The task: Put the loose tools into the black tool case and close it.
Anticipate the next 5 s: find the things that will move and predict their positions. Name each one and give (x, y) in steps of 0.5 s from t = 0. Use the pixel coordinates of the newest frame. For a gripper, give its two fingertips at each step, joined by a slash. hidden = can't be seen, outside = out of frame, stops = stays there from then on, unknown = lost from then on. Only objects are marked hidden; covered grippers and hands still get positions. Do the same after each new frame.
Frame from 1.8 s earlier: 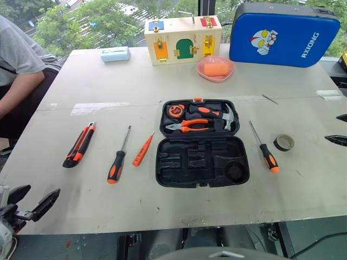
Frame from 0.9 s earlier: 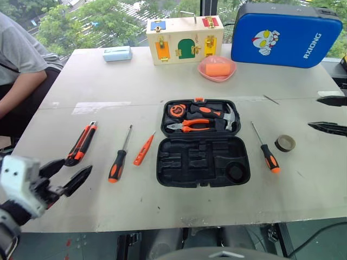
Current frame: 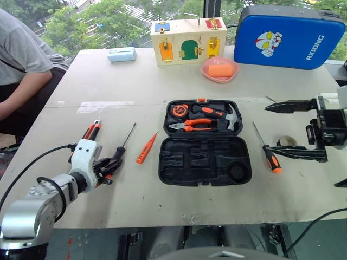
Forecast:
black and orange screwdriver: (118, 154) (169, 129) (197, 144) (197, 143) (197, 142) (197, 142) (197, 142) (197, 142) (198, 142) (200, 142) (202, 142)
orange voltage tester pen: (146, 148) (146, 148) (144, 148) (146, 148) (148, 147) (149, 147) (149, 147) (150, 147) (151, 147) stops
orange and black utility knife: (86, 142) (86, 142) (81, 142) (83, 142) (85, 141) (86, 141) (86, 141) (87, 141) (89, 140) (91, 140) (93, 140)
left gripper: (113, 159)/(121, 161) (158, 128)/(161, 139) (184, 139)/(182, 149) (187, 138)/(185, 146) (190, 137)/(188, 142) (191, 138)/(189, 141) (183, 130)/(182, 133) (187, 131)/(185, 134) (191, 131)/(189, 139) (189, 126)/(185, 141) (186, 120)/(182, 143)
right gripper: (264, 109)/(266, 148) (256, 119)/(256, 156) (256, 122)/(252, 159) (256, 121)/(252, 158) (257, 120)/(251, 156) (259, 123)/(252, 157) (280, 130)/(268, 159) (276, 128)/(265, 158) (272, 131)/(260, 161) (284, 141)/(267, 166) (297, 151)/(275, 171)

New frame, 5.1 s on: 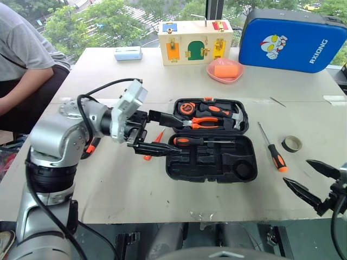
black and orange screwdriver: (273, 148) (272, 148) (268, 144) (247, 147) (225, 149) (213, 151) (213, 151) (217, 151) stops
orange voltage tester pen: (153, 146) (152, 147) (149, 147) (148, 148) (148, 149) (147, 149) (147, 149) (152, 148) (150, 148) (146, 148) (156, 136)
orange and black utility knife: (93, 140) (91, 141) (87, 142) (85, 143) (84, 144) (83, 144) (83, 144) (89, 140) (87, 141) (86, 142) (89, 141)
left gripper: (184, 124)/(182, 151) (187, 126)/(185, 156) (182, 132)/(180, 161) (177, 134)/(176, 164) (172, 137)/(172, 167) (169, 138)/(170, 168) (162, 140)/(166, 167) (112, 168)/(129, 184) (114, 154)/(135, 163) (139, 146)/(148, 151) (154, 133)/(157, 140)
right gripper: (306, 160)/(282, 178) (294, 159)/(276, 168) (282, 154)/(269, 157) (258, 147)/(251, 158) (234, 140)/(232, 159) (215, 141)/(216, 155) (208, 145)/(208, 149) (212, 129)/(217, 155) (219, 122)/(222, 159) (221, 123)/(220, 159) (228, 138)/(230, 175)

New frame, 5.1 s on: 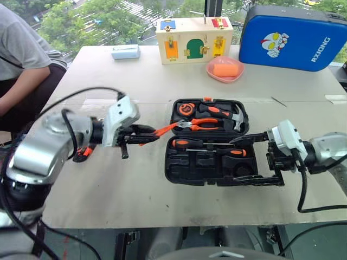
orange voltage tester pen: (159, 133) (180, 145) (187, 152) (191, 156) (191, 156) (191, 156) (191, 156) (190, 156) (191, 156) (192, 157) (188, 157)
orange and black utility knife: (89, 140) (89, 140) (87, 141) (87, 141) (88, 140) (88, 140) (88, 140) (87, 143) (88, 141) (89, 141) (83, 144)
left gripper: (156, 129)/(159, 138) (174, 140)/(174, 152) (184, 146)/(183, 162) (190, 146)/(187, 163) (194, 150)/(193, 156) (193, 152)/(192, 155) (195, 151)/(194, 155) (192, 158)/(192, 161) (188, 154)/(188, 158) (190, 151)/(189, 154) (146, 138)/(157, 155)
right gripper: (229, 142)/(233, 179) (231, 142)/(233, 179) (233, 142)/(232, 178) (233, 142)/(231, 176) (232, 142)/(230, 177) (232, 145)/(230, 180) (232, 145)/(230, 180) (231, 145)/(228, 179) (230, 144)/(228, 178) (230, 142)/(227, 177) (226, 126)/(222, 160)

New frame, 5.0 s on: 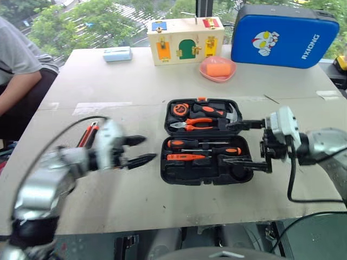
black and orange screwdriver: (196, 144) (204, 143) (198, 143) (198, 143) (198, 143) (200, 143) stops
black and orange screwdriver: (213, 151) (221, 151) (215, 151) (215, 151) (214, 150) (216, 150) (219, 150) stops
orange voltage tester pen: (188, 157) (196, 155) (190, 157) (190, 157) (189, 157) (191, 156) (195, 154) stops
orange and black utility knife: (83, 144) (96, 137) (86, 142) (88, 143) (172, 156) (198, 165) (204, 170) stops
black tape roll: hidden (297, 148) hidden hidden (287, 142) hidden hidden hidden hidden hidden hidden
black tool case: (206, 142) (214, 142) (208, 142) (208, 141) (207, 141) (209, 141) (212, 141) stops
left gripper: (146, 138)/(157, 155) (64, 169)/(88, 174) (69, 149)/(90, 154) (86, 142)/(100, 146) (165, 151)/(167, 164) (194, 157)/(192, 176) (203, 161)/(199, 183) (202, 164)/(200, 167) (200, 165)/(198, 168) (198, 165)/(196, 168) (197, 166)/(195, 169)
right gripper: (226, 126)/(222, 160) (214, 123)/(219, 158) (212, 126)/(218, 163) (219, 127)/(222, 164) (235, 142)/(239, 180) (240, 145)/(241, 183) (240, 144)/(237, 180) (243, 146)/(240, 181) stops

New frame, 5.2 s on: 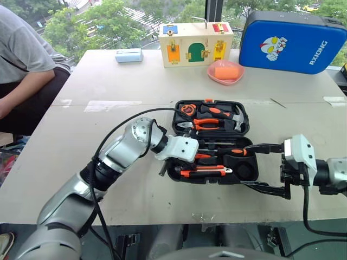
black tape roll: hidden hidden (292, 145) (292, 145) (292, 145) (292, 145) (292, 145) (293, 144) (295, 144) (296, 143) (254, 162)
left gripper: (197, 166)/(195, 170) (194, 169)/(192, 173) (193, 173)/(190, 176) (196, 175)/(194, 179) (195, 173)/(192, 177) (191, 152)/(188, 168) (188, 130)/(184, 159) (191, 129)/(188, 159) (195, 128)/(193, 158) (198, 126)/(197, 158) (199, 137)/(197, 169)
right gripper: (244, 148)/(241, 182) (244, 148)/(240, 182) (244, 150)/(241, 184) (245, 152)/(242, 186) (245, 151)/(241, 185) (294, 161)/(281, 187) (343, 170)/(322, 189) (330, 161)/(311, 175) (311, 152)/(297, 161) (293, 143)/(283, 147) (256, 164)/(247, 176)

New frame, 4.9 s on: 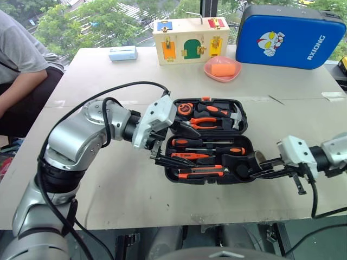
black and orange screwdriver: (203, 142) (203, 142) (203, 142) (203, 142) (201, 147) (200, 156) (199, 156) (198, 157) (198, 157) (198, 153) (196, 135)
black and orange screwdriver: (219, 151) (219, 151) (219, 151) (219, 151) (218, 156) (217, 164) (216, 165) (216, 165) (215, 165) (215, 161) (213, 143)
orange voltage tester pen: (194, 156) (194, 156) (194, 156) (192, 156) (192, 162) (190, 171) (190, 172) (190, 172) (189, 173) (189, 168) (188, 149)
orange and black utility knife: (201, 172) (201, 172) (203, 172) (201, 172) (201, 178) (200, 188) (199, 189) (199, 190) (198, 190) (198, 185) (198, 165)
black tape roll: (256, 161) (246, 164) (247, 172) (244, 171) (245, 177) (245, 187) (245, 187) (244, 187) (244, 187) (243, 182) (240, 162)
black tool case: (212, 141) (212, 141) (212, 141) (212, 141) (211, 146) (210, 155) (209, 155) (209, 156) (209, 156) (208, 150) (207, 125)
left gripper: (201, 135)/(199, 166) (195, 146)/(191, 178) (195, 141)/(192, 173) (155, 143)/(160, 155) (155, 154)/(156, 160) (162, 162)/(161, 167) (165, 150)/(164, 154) (168, 137)/(168, 141) (170, 128)/(170, 131) (168, 123)/(168, 127) (165, 103)/(166, 108)
right gripper: (259, 164)/(250, 175) (243, 167)/(237, 179) (242, 165)/(250, 197) (259, 138)/(259, 155) (258, 148)/(258, 155) (255, 161)/(256, 167) (250, 149)/(251, 154) (246, 137)/(246, 141) (242, 127)/(243, 130) (244, 121)/(244, 124) (248, 100)/(247, 104)

